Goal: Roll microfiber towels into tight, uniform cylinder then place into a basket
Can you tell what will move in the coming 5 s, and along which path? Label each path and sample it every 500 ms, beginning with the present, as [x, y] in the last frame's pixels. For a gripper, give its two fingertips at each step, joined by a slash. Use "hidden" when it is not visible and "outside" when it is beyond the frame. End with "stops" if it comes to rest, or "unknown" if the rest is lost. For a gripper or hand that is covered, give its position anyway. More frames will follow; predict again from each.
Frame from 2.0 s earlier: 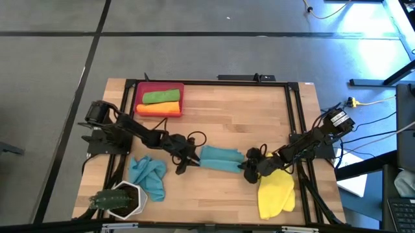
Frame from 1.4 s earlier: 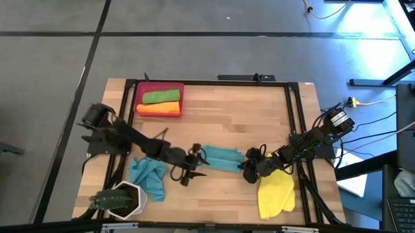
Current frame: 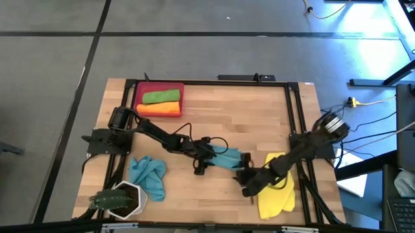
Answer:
blue microfiber towel: [224, 158] [224, 157] [223, 155] [222, 154] [220, 158] [218, 159] [218, 161] [218, 164] [220, 166] [219, 166] [215, 162]
robot's left gripper: [215, 158]/[214, 166] [215, 158]/[214, 166] [216, 154]/[214, 163] [212, 159]/[209, 167] [206, 159]/[202, 165] [203, 159]/[198, 165] [201, 160]/[201, 161] [199, 170]/[199, 170] [201, 171]/[201, 171] [199, 173]/[199, 173] [196, 167]/[196, 167]
robot's right gripper: [233, 178]/[232, 169] [232, 168]/[232, 159] [235, 163]/[235, 160] [235, 165]/[235, 164] [230, 170]/[230, 169] [230, 170]/[230, 169] [229, 172]/[229, 171] [230, 180]/[230, 179] [236, 175]/[236, 175] [235, 174]/[235, 174] [237, 167]/[238, 163]

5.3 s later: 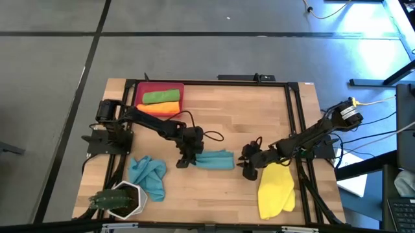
blue microfiber towel: [213, 160] [215, 159] [207, 157] [208, 155] [208, 154] [209, 152] [209, 152] [209, 152] [209, 151] [209, 149] [207, 142]
robot's left gripper: [196, 164]/[196, 164] [199, 165]/[199, 165] [195, 162]/[195, 162] [195, 161]/[195, 161] [198, 155]/[196, 159] [200, 147]/[198, 156] [208, 153]/[205, 161] [212, 151]/[209, 158] [210, 146]/[208, 153] [208, 149]/[208, 149] [208, 147]/[208, 147]
robot's right gripper: [237, 165]/[238, 160] [230, 173]/[230, 167] [218, 164]/[218, 157] [215, 153]/[216, 151] [217, 152]/[218, 149] [217, 151]/[218, 149] [217, 152]/[218, 149] [217, 152]/[218, 150] [217, 153]/[218, 151] [218, 150]/[219, 148] [229, 144]/[230, 142]

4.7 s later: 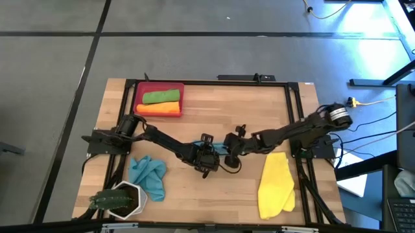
blue microfiber towel: [209, 148] [206, 138] [184, 91] [167, 82] [163, 94] [160, 104] stops
robot's left gripper: [208, 149]/[208, 149] [206, 138]/[206, 138] [182, 90]/[182, 90] [166, 79]/[166, 79] [162, 90]/[162, 90] [160, 105]/[160, 106] [163, 97]/[163, 104] [171, 95]/[172, 104] [191, 138]/[190, 147] [194, 147]/[194, 156] [198, 148]/[198, 157]
robot's right gripper: [222, 149]/[223, 146] [230, 146]/[231, 143] [231, 144]/[232, 141] [230, 139]/[231, 136] [229, 136]/[230, 134] [229, 136]/[230, 134] [228, 136]/[229, 134] [229, 138]/[229, 135] [237, 162]/[237, 159] [235, 164]/[234, 161] [234, 159]/[233, 156]

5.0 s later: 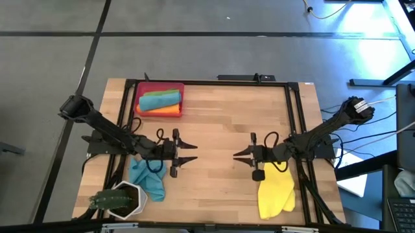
blue microfiber towel: [148, 176] [148, 176] [148, 176] [148, 176] [148, 176] [148, 176] [153, 174] [165, 170] [178, 165] [207, 130] [213, 143]
robot's left gripper: [198, 148]/[198, 157] [199, 144]/[199, 153] [199, 143]/[199, 151] [199, 145]/[199, 154] [198, 153]/[197, 161] [169, 149]/[170, 157] [156, 161]/[158, 168] [155, 159]/[156, 166] [179, 153]/[179, 153] [200, 116]/[200, 116] [216, 132]/[216, 132]
robot's right gripper: [234, 159]/[233, 156] [234, 159]/[234, 156] [234, 159]/[234, 156] [228, 164]/[228, 161] [215, 171]/[215, 168] [216, 171]/[216, 168] [217, 171]/[216, 168] [217, 171]/[216, 168] [217, 170]/[217, 168] [243, 155]/[244, 152] [243, 148]/[244, 145]

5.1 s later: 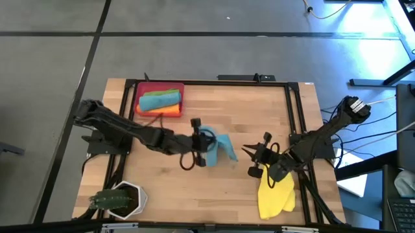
blue microfiber towel: [215, 146] [215, 146] [214, 146] [214, 146] [214, 145] [215, 145] [215, 146] [215, 146] [214, 145] [213, 139] [212, 134]
robot's left gripper: [217, 138]/[217, 138] [217, 140]/[217, 140] [217, 139]/[217, 139] [217, 138]/[217, 138] [217, 139]/[217, 139] [213, 142]/[213, 143] [207, 149]/[207, 154] [211, 166]/[210, 174] [222, 165]/[224, 172] [207, 150]/[210, 155] [196, 125]/[198, 129]
robot's right gripper: [242, 149]/[243, 146] [236, 157]/[237, 151] [236, 168]/[235, 158] [231, 171]/[230, 163] [231, 165]/[231, 164] [238, 147]/[238, 147] [239, 147]/[239, 147] [239, 148]/[239, 148] stops

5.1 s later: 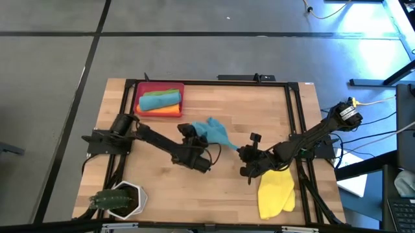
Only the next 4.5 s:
blue microfiber towel: [211, 133] [206, 144] [204, 145] [204, 147] [204, 151] [209, 161] [209, 155] [210, 153] stops
robot's left gripper: [195, 125]/[197, 129] [183, 140]/[186, 146] [180, 154]/[184, 161] [193, 181]/[198, 188] [199, 181]/[204, 186] [188, 175]/[193, 181] [186, 175]/[191, 181] [189, 162]/[196, 166] [194, 167]/[201, 171] [199, 165]/[203, 168]
robot's right gripper: [237, 151]/[237, 150] [234, 153]/[234, 152] [233, 153]/[233, 153] [229, 155]/[229, 155] [225, 160]/[225, 160] [223, 154]/[223, 154] [218, 135]/[218, 135] stops

